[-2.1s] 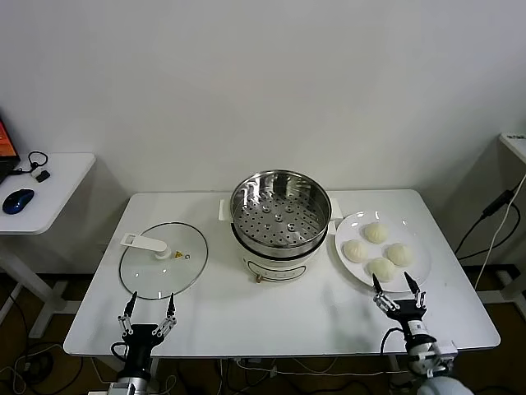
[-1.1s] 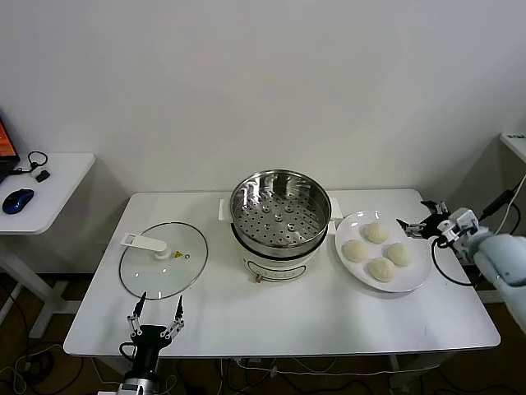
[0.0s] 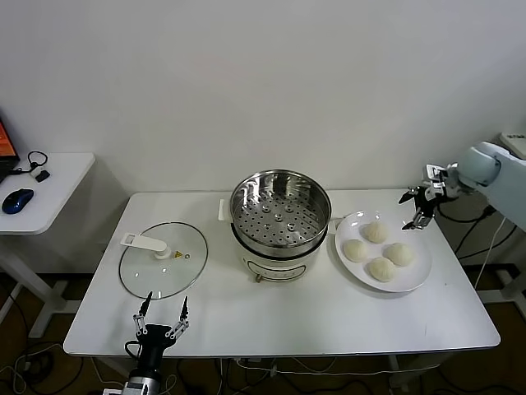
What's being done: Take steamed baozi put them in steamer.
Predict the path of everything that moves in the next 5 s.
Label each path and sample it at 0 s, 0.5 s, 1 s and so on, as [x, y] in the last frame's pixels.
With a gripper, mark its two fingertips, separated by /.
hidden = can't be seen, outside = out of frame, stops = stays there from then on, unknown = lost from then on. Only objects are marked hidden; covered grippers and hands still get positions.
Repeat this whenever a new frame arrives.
white baozi: [376, 232] [376, 232] [376, 232] [376, 232] [376, 232] [376, 232] [376, 232] [376, 232] [375, 230] [369, 212] [361, 186]
robot's right gripper: [399, 200]/[402, 226] [386, 202]/[391, 226] [378, 210]/[384, 234] [381, 217]/[386, 240] [378, 220]/[382, 243] [375, 221]/[379, 244] [376, 221]/[379, 244] [376, 223]/[380, 244] [375, 222]/[378, 239] [378, 196]/[382, 213] [362, 169]/[371, 187]

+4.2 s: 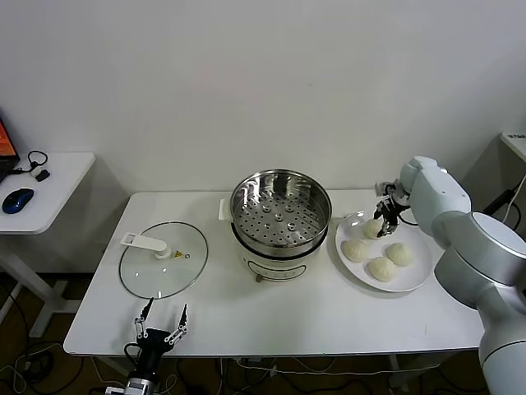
white baozi: [374, 228] [366, 202] [358, 175] [328, 178] [298, 180] [279, 184] [279, 188] [279, 192] stops
robot's right gripper: [376, 217]/[379, 234] [376, 184]/[382, 201] [345, 160]/[357, 179] [297, 157]/[314, 172] [275, 167]/[293, 179] [271, 176]/[288, 188] [267, 174]/[289, 189] [273, 163]/[296, 180] [298, 160]/[322, 178] [330, 176]/[351, 199] [366, 201]/[375, 227]

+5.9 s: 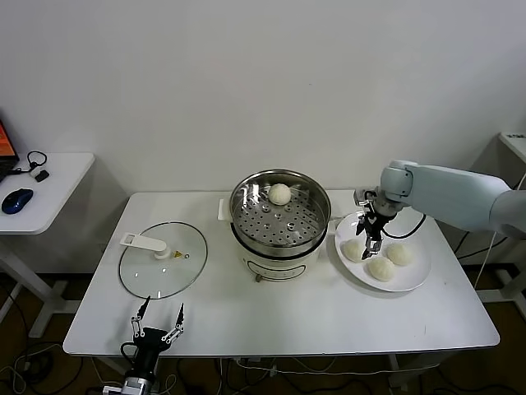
white baozi: [355, 251] [353, 251] [355, 249] [358, 246] [353, 241] [323, 225] [293, 209] [268, 197] [262, 204] [257, 210] [252, 216]
robot's right gripper: [356, 232]/[361, 256] [353, 233]/[357, 256] [354, 236]/[358, 259] [356, 238]/[360, 255] [362, 225]/[366, 243] [350, 189]/[356, 209] [298, 174]/[303, 194] [259, 189]/[263, 208] [253, 202]/[256, 220] [256, 188]/[260, 214] [307, 175]/[315, 201]

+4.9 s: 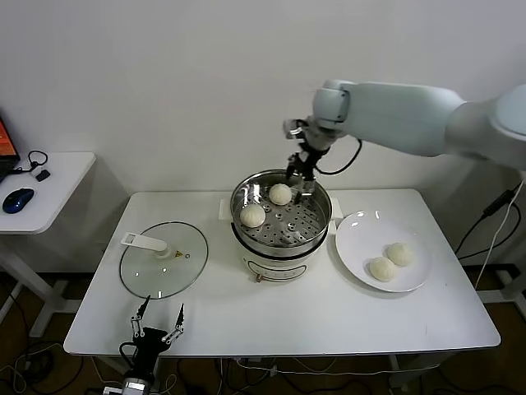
white baozi: [381, 269] [381, 269] [381, 269] [381, 269] [381, 269] [381, 269] [381, 269] [381, 268] [382, 261] [373, 229] [334, 209]
robot's right gripper: [294, 175]/[301, 201] [355, 192]/[366, 218] [380, 223]/[393, 249] [382, 241]/[394, 267] [379, 249]/[392, 274] [377, 254]/[389, 279] [377, 253]/[389, 278] [378, 256]/[387, 276] [379, 251]/[389, 270] [370, 208]/[385, 227] [327, 174]/[348, 189]

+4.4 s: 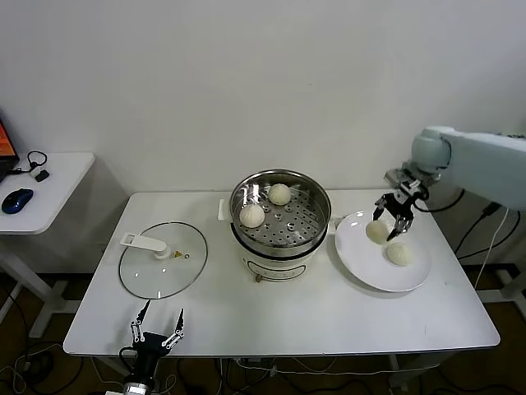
white baozi: [378, 231] [339, 212] [300, 194] [287, 214] [284, 229] [285, 234] stops
robot's right gripper: [373, 216]/[386, 235] [334, 175]/[354, 191] [287, 187]/[312, 197] [273, 209]/[299, 215] [271, 224]/[296, 229] [268, 220]/[299, 226] [296, 200]/[328, 209] [360, 194]/[388, 213] [401, 217]/[420, 241] [402, 229]/[416, 253] [399, 239]/[411, 262]

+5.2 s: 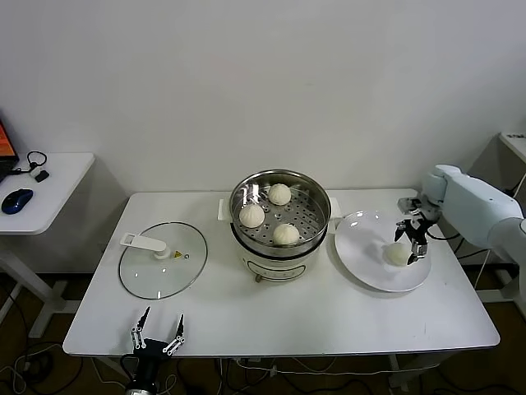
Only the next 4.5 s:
white baozi: [399, 254] [399, 254] [399, 251] [389, 221] [379, 190] [329, 189] [310, 199] [304, 209] [303, 213] [302, 214]
robot's left gripper: [150, 307]/[182, 314] [150, 307]/[182, 314] [150, 305]/[183, 313] [153, 303]/[185, 311] [160, 298]/[191, 307] [156, 293]/[189, 301] [151, 293]/[185, 300] stops
robot's right gripper: [396, 239]/[408, 263] [395, 240]/[406, 264] [397, 242]/[404, 258] [402, 218]/[410, 234] [376, 180]/[386, 197] [324, 174]/[333, 192] [303, 187]/[310, 203] [299, 200]/[306, 216] [298, 199]/[306, 219] [305, 177]/[311, 203]

